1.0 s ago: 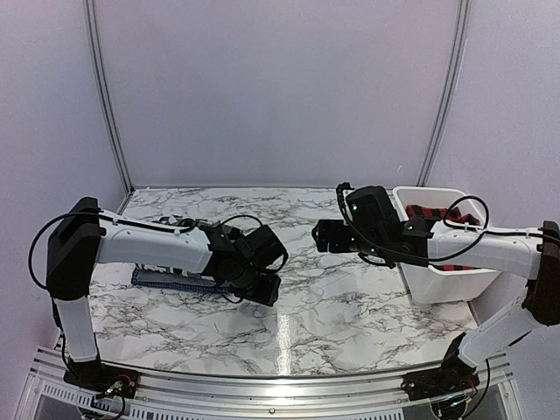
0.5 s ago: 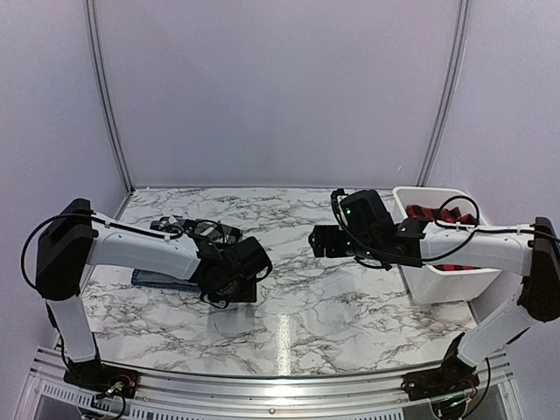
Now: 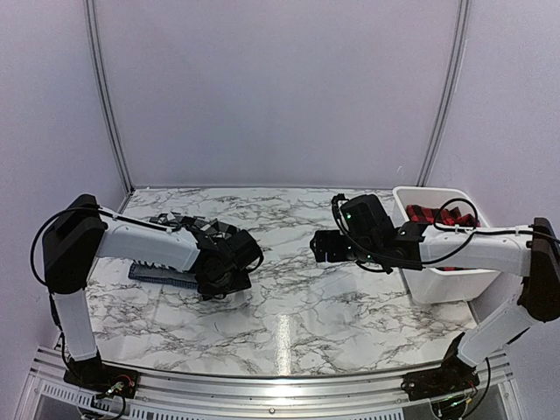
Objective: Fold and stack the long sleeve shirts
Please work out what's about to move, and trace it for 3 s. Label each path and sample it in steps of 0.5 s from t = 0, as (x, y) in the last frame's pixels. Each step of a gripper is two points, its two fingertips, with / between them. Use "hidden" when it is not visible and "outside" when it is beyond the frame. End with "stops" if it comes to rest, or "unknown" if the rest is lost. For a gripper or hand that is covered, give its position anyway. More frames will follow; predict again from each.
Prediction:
stack of folded shirts: (184, 251) (174, 239) (162, 225) (152, 214) stops
robot's left gripper: (214, 290)/(240, 282) (203, 274)/(226, 262) (177, 243)/(198, 232) (179, 231)/(202, 221) (191, 224)/(217, 215) (202, 223)/(231, 217) (200, 215)/(230, 211)
robot's right gripper: (312, 244)/(341, 242) (311, 244)/(341, 242) (312, 243)/(341, 242) (313, 243)/(342, 242) (312, 240)/(342, 238) (315, 232)/(349, 231) (330, 202)/(366, 205)

